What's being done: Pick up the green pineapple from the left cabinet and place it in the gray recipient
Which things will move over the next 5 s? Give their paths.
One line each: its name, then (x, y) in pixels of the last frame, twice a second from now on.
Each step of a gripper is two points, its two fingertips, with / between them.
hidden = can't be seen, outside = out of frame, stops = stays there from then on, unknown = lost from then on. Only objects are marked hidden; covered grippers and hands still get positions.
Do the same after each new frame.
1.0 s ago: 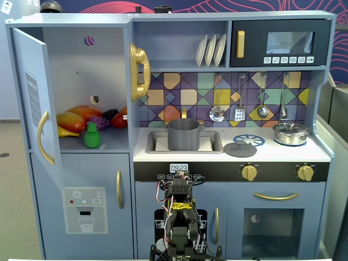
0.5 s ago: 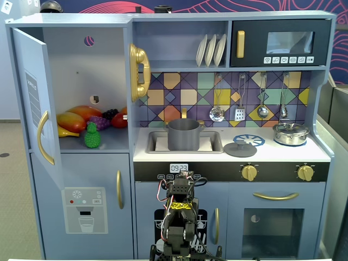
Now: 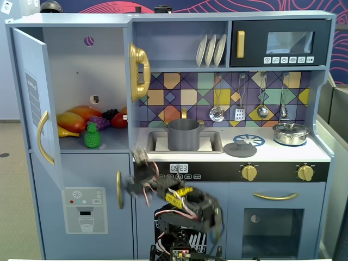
green toy pineapple: (92, 136) (92, 136) (92, 136) (92, 136) (92, 134) (94, 126) hidden hidden hidden hidden (187, 133)
black robot gripper: (125, 188)/(129, 185) (97, 150)/(108, 145) (83, 146)/(104, 138) (76, 145)/(99, 135) (76, 141)/(96, 132) (88, 125)/(106, 119) (128, 119)/(146, 115) (168, 113)/(186, 111) (174, 113)/(194, 111) (172, 122)/(192, 119) (174, 158)/(189, 158)

